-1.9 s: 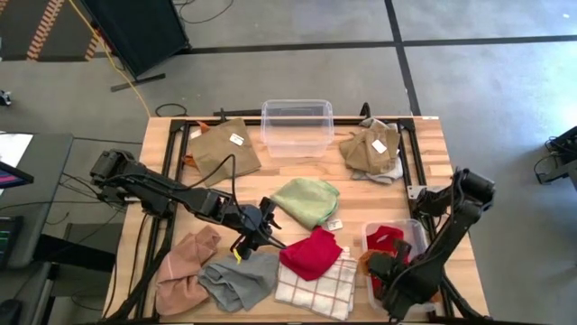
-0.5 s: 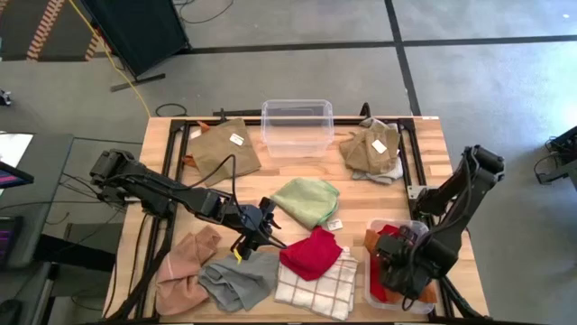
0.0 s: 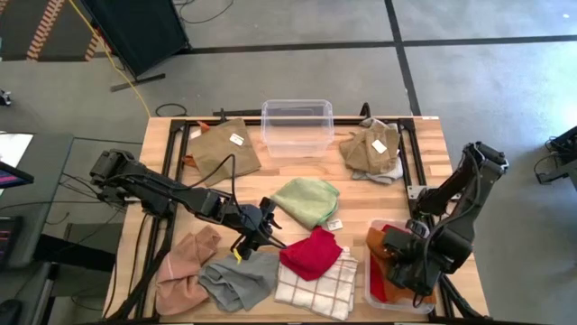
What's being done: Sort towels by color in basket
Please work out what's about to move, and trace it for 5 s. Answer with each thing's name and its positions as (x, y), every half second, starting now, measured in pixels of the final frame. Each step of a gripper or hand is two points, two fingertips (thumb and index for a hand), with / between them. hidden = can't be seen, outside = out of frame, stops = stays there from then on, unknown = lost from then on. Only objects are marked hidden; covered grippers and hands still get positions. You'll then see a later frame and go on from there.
robot's left gripper: (281, 230)/(273, 243) (281, 230)/(273, 244) (281, 231)/(274, 244) (280, 237)/(272, 250) (281, 246)/(272, 259) (285, 256)/(275, 268) (298, 254)/(291, 267) stops
robot's right gripper: (386, 259)/(390, 249) (388, 256)/(388, 255) (383, 266)/(384, 264) (386, 263)/(388, 259) (388, 261)/(393, 250) (385, 263)/(389, 252) (379, 253)/(383, 243) (374, 249)/(377, 238) (371, 249)/(375, 238) stops

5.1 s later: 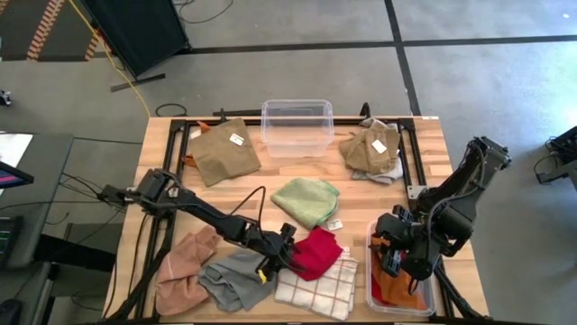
crimson towel: (313, 255) (313, 254) (314, 254) (314, 253) (312, 254) (316, 247) (321, 224) (314, 223) (312, 219) (313, 222) (369, 251)
robot's left gripper: (301, 255)/(294, 267) (305, 256)/(300, 266) (302, 262)/(302, 262) (303, 252)/(303, 253) (300, 247)/(300, 248) (306, 245)/(306, 245) (312, 217)/(312, 218) (311, 215)/(311, 216) (309, 221)/(309, 221) (309, 224)/(306, 233) (299, 225)/(291, 241)
robot's right gripper: (368, 247)/(372, 236) (368, 247)/(372, 237) (368, 248)/(371, 237) (368, 248)/(371, 237) (371, 252)/(374, 240) (372, 262)/(374, 249) (335, 254)/(337, 234) (317, 239)/(321, 219) (314, 224)/(317, 215) (321, 223)/(322, 221) (379, 246)/(379, 244)

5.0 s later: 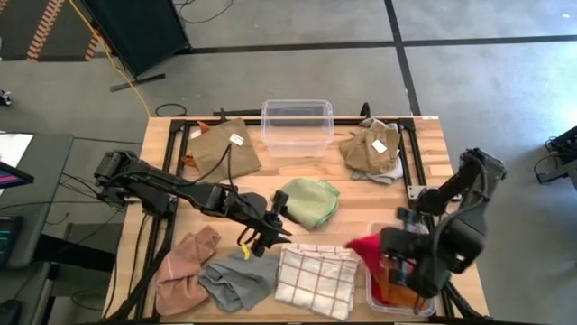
crimson towel: (369, 251) (387, 269) (390, 274) (392, 276) stops
white checkered towel: (316, 281) (316, 281) (316, 281) (316, 281) (317, 281) (319, 281) (313, 268) (301, 246) (291, 217) (287, 157) (287, 124)
robot's left gripper: (299, 225)/(291, 241) (289, 227)/(281, 243) (274, 253)/(263, 266) (290, 268)/(279, 281) (300, 274)/(289, 286) (298, 273)/(291, 281) (292, 270)/(292, 270) (295, 250)/(294, 251) (288, 206)/(288, 207) (280, 143)/(280, 144) (273, 102)/(273, 104)
robot's right gripper: (379, 246)/(379, 244) (394, 266)/(395, 264) (385, 275)/(386, 272) (382, 279)/(384, 270) (381, 284)/(385, 271) (377, 283)/(380, 267) (374, 279)/(377, 264) (368, 272)/(371, 257) (359, 263)/(362, 246) (350, 247)/(354, 230) (337, 242)/(342, 227)

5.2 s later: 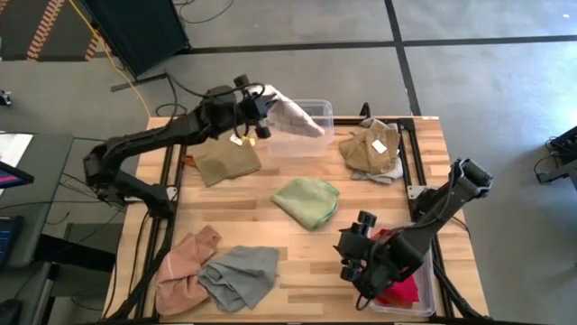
white checkered towel: (288, 114) (294, 125) (292, 136) (292, 136) (292, 136) (290, 135) (284, 135) (278, 139) stops
clear plastic bin: (297, 128) (297, 128) (297, 128) (297, 128) (296, 128) (293, 126) (285, 124) (281, 129) stops
robot's left gripper: (276, 96)/(277, 97) (286, 109)/(287, 111) (288, 106)/(290, 116) (288, 126)/(288, 137) (278, 134)/(278, 144) (271, 138)/(271, 146) (264, 144)/(263, 145) (262, 136)/(262, 140) (264, 139)/(263, 149) (265, 146)/(263, 157) (262, 180)/(257, 191)
robot's right gripper: (334, 245)/(339, 229) (329, 249)/(334, 234) (328, 248)/(334, 233) (329, 251)/(334, 236) (328, 252)/(333, 236) (327, 252)/(332, 237) (325, 232)/(332, 218) (346, 190)/(356, 179) (351, 173)/(360, 163) (365, 165)/(374, 157) (367, 167)/(380, 159)

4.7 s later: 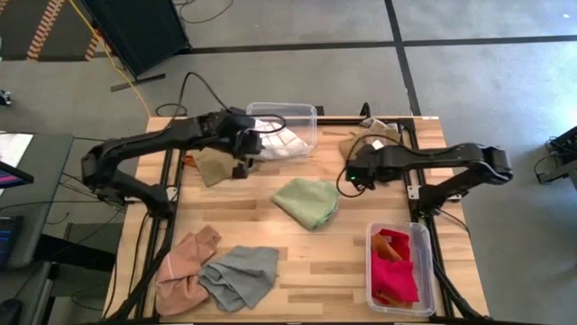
brown towel: (371, 149) (371, 149) (370, 149) (369, 148) (359, 152) (339, 165) (324, 188) (313, 207) (315, 218) (303, 199) (287, 153)
robot's left gripper: (265, 150)/(263, 162) (261, 202)/(255, 214) (260, 224)/(254, 234) (261, 224)/(255, 235) (269, 213)/(265, 224) (281, 196)/(280, 209) (290, 176)/(289, 198) (317, 191)/(312, 212) (321, 216)/(316, 225) (305, 200)/(305, 200) (281, 131)/(281, 131)
robot's right gripper: (367, 170)/(379, 162) (362, 166)/(377, 157) (360, 167)/(374, 158) (361, 164)/(363, 163) (357, 152)/(357, 152) (339, 161)/(339, 161) (327, 181)/(327, 181) (312, 192)/(312, 192) (312, 201)/(312, 201) (322, 199)/(322, 195) (327, 206)/(329, 196)

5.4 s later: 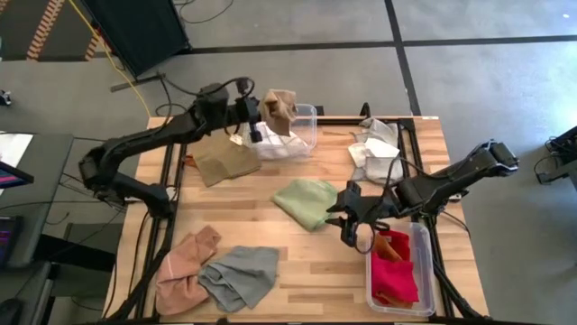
brown towel: (278, 111) (278, 122) (279, 129) stops
human hand: outside outside (238, 317)/(244, 304) (238, 315)/(243, 301) (237, 317)/(241, 304) (235, 320)/(239, 309) (234, 322)/(237, 313) outside outside outside outside
robot's left gripper: (276, 104)/(276, 104) (278, 117)/(278, 118) (275, 129)/(275, 131) (276, 116)/(276, 125) (277, 115)/(277, 126) (281, 124)/(281, 132) (274, 103)/(274, 114) (248, 165)/(246, 177) (231, 186)/(230, 197) stops
robot's right gripper: (325, 222)/(326, 212) (323, 232)/(324, 222) (321, 224)/(323, 214) (318, 210)/(321, 200) (323, 209)/(325, 198) (325, 205)/(327, 195) (324, 202)/(327, 192) (324, 202)/(327, 192) (323, 208)/(326, 198) stops

